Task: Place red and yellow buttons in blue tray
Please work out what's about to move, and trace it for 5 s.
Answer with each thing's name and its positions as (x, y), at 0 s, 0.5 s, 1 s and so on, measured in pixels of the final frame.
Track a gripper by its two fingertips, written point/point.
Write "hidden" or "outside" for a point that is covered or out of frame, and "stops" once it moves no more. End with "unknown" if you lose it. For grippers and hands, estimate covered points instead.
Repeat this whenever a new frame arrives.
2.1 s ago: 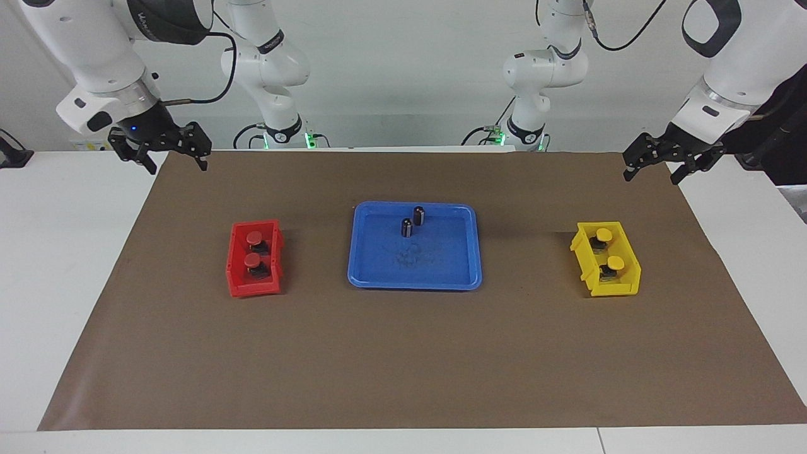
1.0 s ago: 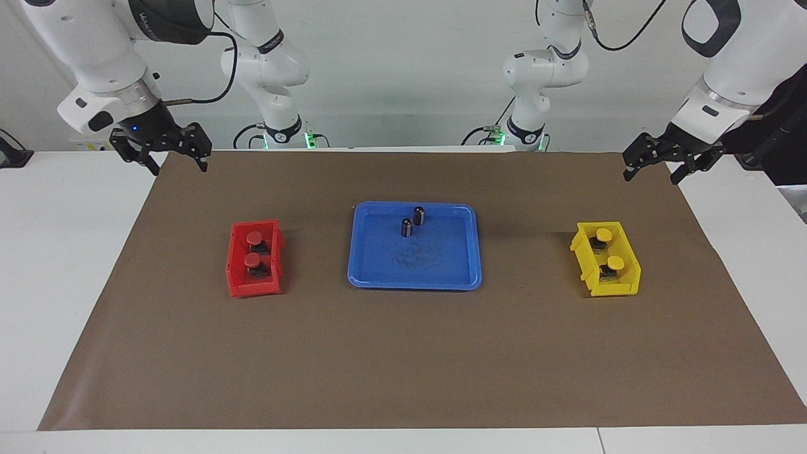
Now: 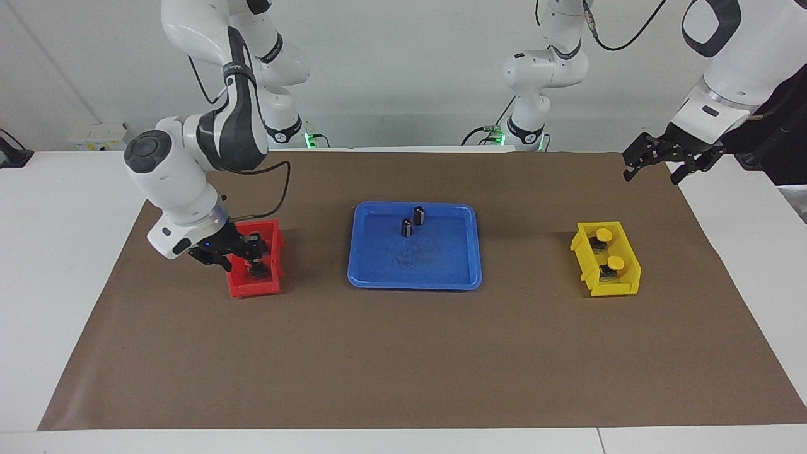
red push button: (255, 265) (255, 265) (255, 265) (255, 265) (252, 261) (291, 254) (371, 251) (414, 253) stops
robot's left gripper: (630, 178)/(674, 181) (630, 178)/(674, 181) (630, 178)/(674, 181) (630, 178)/(674, 181) (629, 178)/(673, 181) (648, 212)/(686, 212) (640, 262)/(667, 261) (619, 268)/(644, 268) (610, 271)/(633, 270) (608, 271)/(626, 270) (619, 268)/(634, 268)
robot's right gripper: (229, 269)/(254, 266) (241, 270)/(264, 268) (241, 269)/(264, 265) (244, 268)/(267, 263) (248, 265)/(263, 262) (248, 250)/(266, 246) (391, 246)/(407, 245) (404, 256)/(419, 256) (377, 255)/(411, 256) (240, 238)/(277, 233) (233, 237)/(262, 232)

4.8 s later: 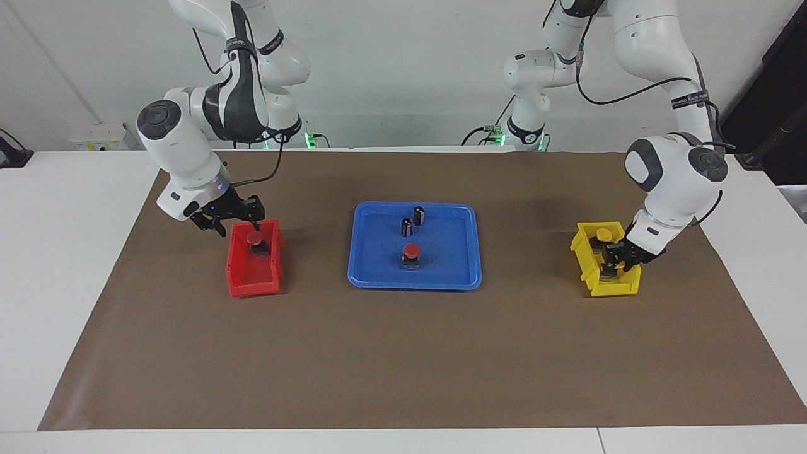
red push button: (257, 242) (257, 242) (256, 242) (249, 236) (273, 234) (318, 240) (357, 248) (374, 255) stops
yellow push button: (612, 267) (621, 250) (525, 254) (470, 253) (447, 252) (442, 253) stops
robot's left gripper: (611, 271)/(626, 271) (622, 251)/(640, 250) (502, 254)/(519, 251) (461, 257)/(477, 255) (436, 254)/(451, 253) (429, 255)/(459, 252) (510, 240)/(548, 237) (611, 240)/(649, 239) (604, 236)/(630, 235) (595, 238)/(620, 238) (592, 240)/(617, 239)
robot's right gripper: (226, 235)/(257, 229) (237, 241)/(264, 237) (244, 241)/(265, 238) (242, 237)/(258, 234) (254, 227)/(272, 224) (316, 236)/(335, 234) (349, 243)/(366, 241) (366, 251)/(382, 250) (367, 251)/(383, 250) (322, 244)/(361, 245) (214, 193)/(257, 198)

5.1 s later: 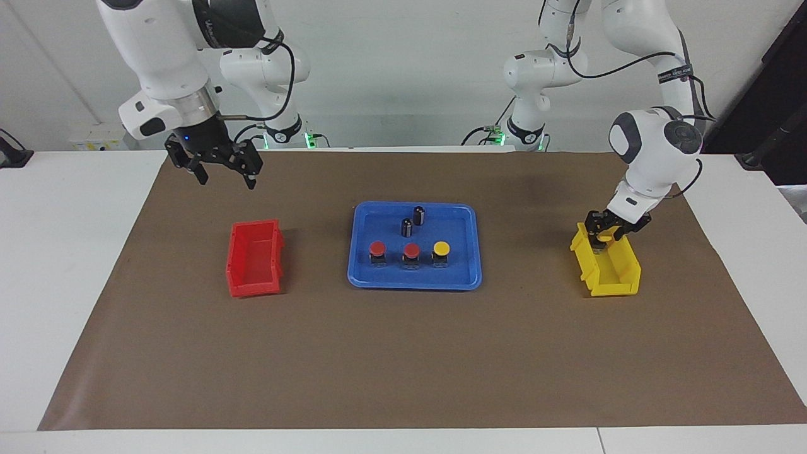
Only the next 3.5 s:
yellow push button: (601, 238) (620, 234) (581, 234) (488, 246) (470, 248) stops
robot's left gripper: (592, 240)/(616, 239) (609, 241)/(624, 241) (568, 230)/(585, 229) (477, 247)/(493, 246) (462, 247)/(477, 247) (460, 248)/(479, 247) (488, 231)/(525, 230) (597, 217)/(638, 216)
robot's right gripper: (206, 182)/(251, 187) (191, 177)/(236, 179) (165, 173)/(210, 177) stops

